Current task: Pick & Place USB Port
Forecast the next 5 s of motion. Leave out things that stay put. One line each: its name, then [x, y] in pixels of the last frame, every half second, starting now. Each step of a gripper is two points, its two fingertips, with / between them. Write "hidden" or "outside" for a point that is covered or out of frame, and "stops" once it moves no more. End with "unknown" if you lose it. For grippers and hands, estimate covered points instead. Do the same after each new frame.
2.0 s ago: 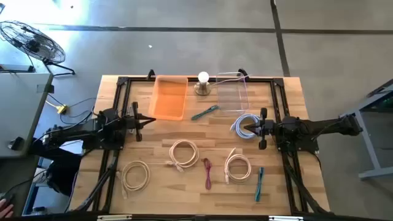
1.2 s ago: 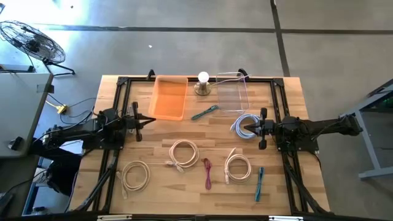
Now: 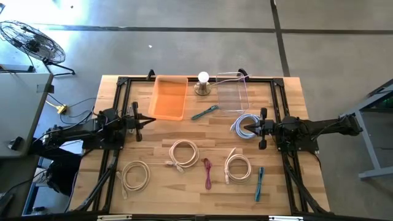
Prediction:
robot's right gripper: [244, 128]/[244, 128] [244, 128]/[244, 128] [244, 128]/[244, 128] [244, 128]/[244, 128] [246, 121]/[246, 121] [243, 114]/[243, 114] [246, 122]/[246, 122] [247, 131]/[248, 128] [247, 135]/[249, 130] [244, 129]/[245, 124] [248, 142]/[249, 137]

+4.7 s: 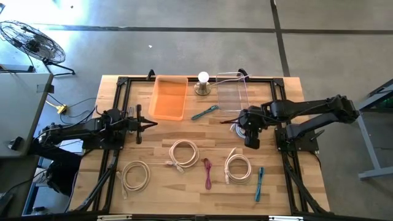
light blue coiled cable: [247, 126] [247, 126] [247, 126] [247, 126] [247, 126] [247, 126] [247, 126] [247, 125] [244, 124] [244, 127] [240, 130]
robot's right gripper: [244, 134]/[245, 130] [247, 140]/[248, 135] [244, 129]/[246, 124] [247, 133]/[249, 128] [249, 132]/[250, 126] [249, 135]/[249, 130] [245, 137]/[246, 132] [245, 138]/[246, 134] [243, 139]/[244, 137] [247, 146]/[247, 146] [241, 143]/[241, 142]

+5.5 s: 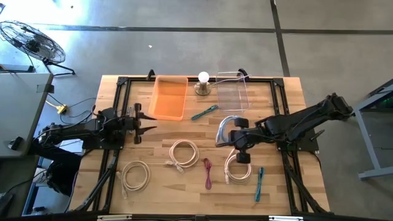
light blue coiled cable: [230, 130] [204, 142] [188, 148] [185, 152] [185, 151] [184, 150] [184, 149] [184, 149] [185, 147] [187, 145] [183, 132]
robot's left gripper: [157, 120]/[157, 127] [154, 120]/[153, 133] [156, 124]/[153, 137] [168, 129]/[163, 140] [177, 135]/[171, 146] [181, 139]/[175, 150] [183, 136]/[177, 147] [182, 139]/[181, 142] [184, 137]/[183, 140] [184, 137]/[183, 140] [179, 118]/[179, 121]
robot's right gripper: [229, 145]/[229, 144] [207, 161]/[206, 160] [197, 163]/[196, 162] [195, 166]/[194, 165] [195, 166]/[194, 165] [194, 164]/[193, 163] [192, 163]/[191, 162] [191, 161]/[190, 160] [190, 155]/[188, 150] [192, 153]/[189, 144] [206, 121]/[208, 111]

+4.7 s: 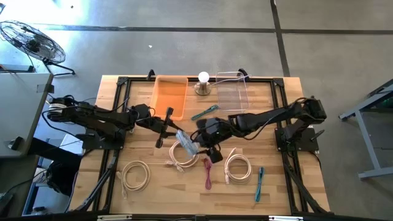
light blue coiled cable: [187, 143] [179, 125] [171, 107] [168, 103] stops
robot's left gripper: [184, 134]/[183, 137] [168, 105]/[168, 108] [160, 94]/[160, 97] [162, 95]/[163, 101] [159, 91]/[162, 100] [167, 96]/[168, 108] [137, 102]/[142, 113] [129, 107]/[137, 116] [128, 117]/[136, 125] stops
robot's right gripper: [196, 146]/[194, 136] [214, 115]/[218, 106] [218, 119]/[221, 110] [218, 120]/[221, 112] [218, 121]/[221, 112] [219, 122]/[222, 114] [219, 123]/[222, 114] [218, 130]/[220, 121] [218, 131]/[220, 122] [218, 133]/[220, 124] [218, 137]/[220, 128]

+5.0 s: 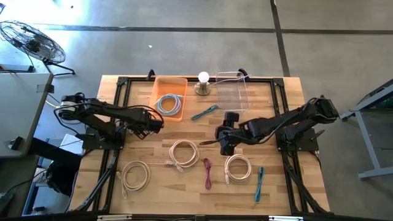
robot's left gripper: [127, 119]/[134, 126] [129, 123]/[137, 130] [130, 124]/[137, 130] [131, 123]/[133, 126] [124, 120]/[124, 120] [127, 120]/[127, 120] [125, 122]/[125, 122] [126, 123]/[126, 123] [127, 124]/[127, 124] [129, 126]/[129, 126] [130, 128]/[130, 128]
robot's right gripper: [218, 137]/[220, 128] [219, 143]/[220, 134] [221, 150]/[221, 140] [221, 150]/[222, 141] [221, 149]/[221, 139] [221, 150]/[221, 140] [221, 150]/[222, 140] [222, 152]/[222, 142] stops

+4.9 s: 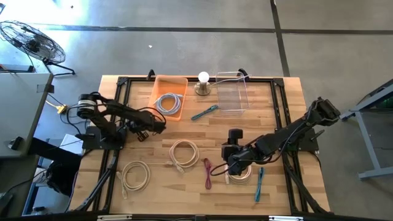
white coiled cable: [184, 154] [184, 154] [184, 154] [194, 173] stops
robot's left gripper: [128, 128]/[128, 128] [135, 131]/[135, 131] [168, 137]/[168, 137] [180, 144]/[180, 144] [178, 145]/[178, 146] [177, 146]/[177, 148] [173, 141]/[172, 144] [172, 141]/[170, 143] [173, 141]/[169, 144] [176, 135]/[171, 136] [176, 137]/[171, 139]
robot's right gripper: [223, 155]/[223, 145] [222, 154]/[223, 145] [222, 155]/[223, 145] [223, 155]/[223, 145] [223, 155]/[223, 145] [223, 155]/[223, 145] [223, 156]/[223, 146] [223, 155]/[223, 145] [222, 153]/[223, 143] [219, 149]/[220, 139] [217, 148]/[218, 138]

